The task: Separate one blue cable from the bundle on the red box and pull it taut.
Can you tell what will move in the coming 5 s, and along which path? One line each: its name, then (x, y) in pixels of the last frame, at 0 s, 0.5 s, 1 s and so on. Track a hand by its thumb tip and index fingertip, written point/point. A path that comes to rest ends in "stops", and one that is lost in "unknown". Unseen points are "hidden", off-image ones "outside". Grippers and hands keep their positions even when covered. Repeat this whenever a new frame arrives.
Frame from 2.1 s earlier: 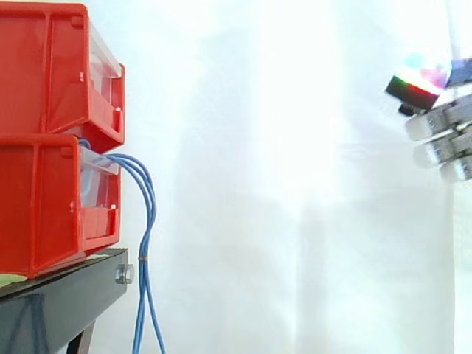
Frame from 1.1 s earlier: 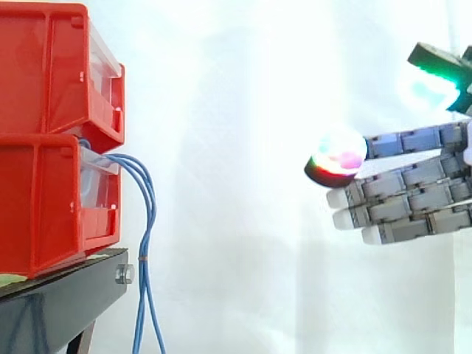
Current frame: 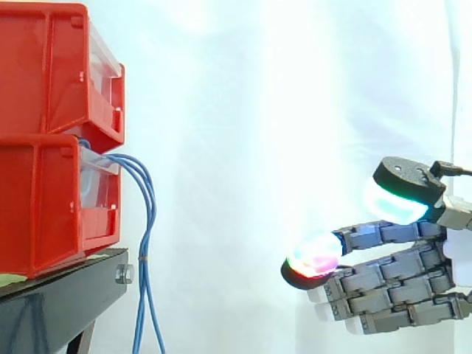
blue cable: (147, 235) (147, 235) (147, 235) (147, 235) (146, 235) (153, 231) (165, 224) (168, 226) (176, 227) (194, 217) (214, 201)
blue cable: (148, 236) (148, 236) (148, 236) (148, 236) (148, 236) (156, 234) (171, 230) (174, 235) (180, 234) (200, 219) (224, 201)
blue cable: (145, 237) (145, 237) (145, 237) (145, 237) (145, 237) (152, 233) (165, 227) (167, 227) (173, 227) (192, 218) (214, 206)
five-fingered robot hand: (372, 193)/(296, 263) (323, 203)/(252, 264) (277, 223)/(209, 281) (235, 229)/(169, 284) (191, 239)/(128, 293) (171, 228)/(103, 297) (169, 191)/(89, 285) (177, 196)/(94, 301) (201, 221)/(127, 326) (217, 206)/(144, 304) (226, 168)/(142, 255)

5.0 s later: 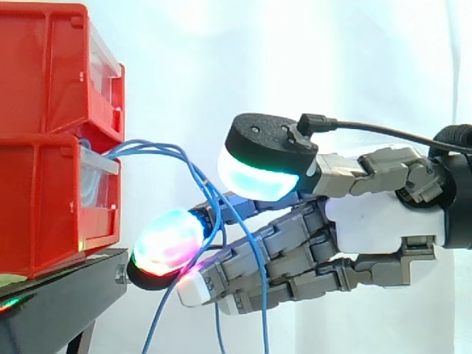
blue cable: (214, 201) (214, 211) (218, 213) (216, 221) (210, 222) (209, 220) (212, 224) (215, 227) (218, 220) (220, 175) (221, 159)
blue cable: (224, 201) (219, 215) (218, 215) (210, 218) (206, 218) (207, 213) (211, 215) (215, 217) (222, 212) (240, 185) (247, 180)
blue cable: (214, 206) (210, 210) (208, 206) (205, 216) (204, 219) (203, 217) (206, 221) (209, 224) (211, 223) (211, 208) (218, 208)
five-fingered robot hand: (226, 168)/(142, 255) (244, 183)/(165, 265) (250, 173)/(173, 259) (262, 198)/(184, 268) (262, 197)/(182, 265) (257, 194)/(181, 264) (258, 201)/(191, 266) (260, 207)/(202, 268) (258, 200)/(210, 255) (244, 149)/(205, 196) (231, 141)/(203, 180)

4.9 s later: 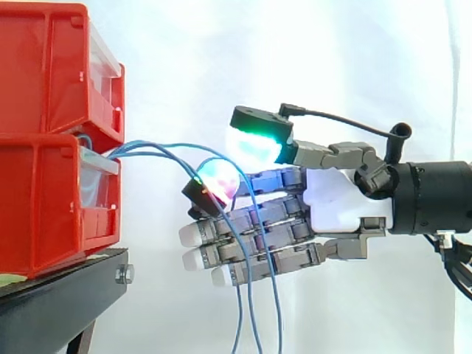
blue cable: (220, 159) (225, 162) (231, 146) (235, 152) (235, 150) (236, 150) (237, 151) (237, 153) (234, 159) (231, 168) (227, 188)
blue cable: (246, 179) (254, 184) (246, 166) (252, 166) (267, 177) (244, 190) (210, 203) (186, 211) (177, 214) (170, 217) (170, 216)
blue cable: (220, 209) (212, 207) (223, 199) (218, 202) (216, 202) (212, 205) (206, 209) (200, 212) (193, 216) (188, 219) (188, 222)
five-fingered robot hand: (231, 142)/(202, 178) (230, 134)/(207, 184) (223, 128)/(203, 162) (233, 131)/(202, 166) (226, 132)/(204, 167) (224, 131)/(206, 168) (225, 129)/(209, 169) (225, 132)/(211, 172) (226, 140)/(214, 179) (229, 152)/(218, 190) (240, 176)/(227, 214)

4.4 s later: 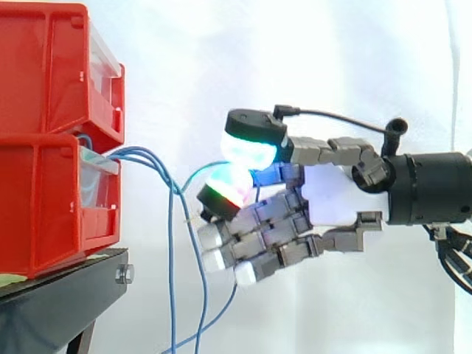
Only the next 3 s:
blue cable: (232, 164) (228, 184) (224, 203) (222, 216) stops
blue cable: (188, 218) (188, 221) (188, 224) (188, 226) stops
five-fingered robot hand: (227, 147)/(216, 185) (238, 171)/(225, 209) (249, 195)/(234, 233) (255, 210)/(240, 247) stops

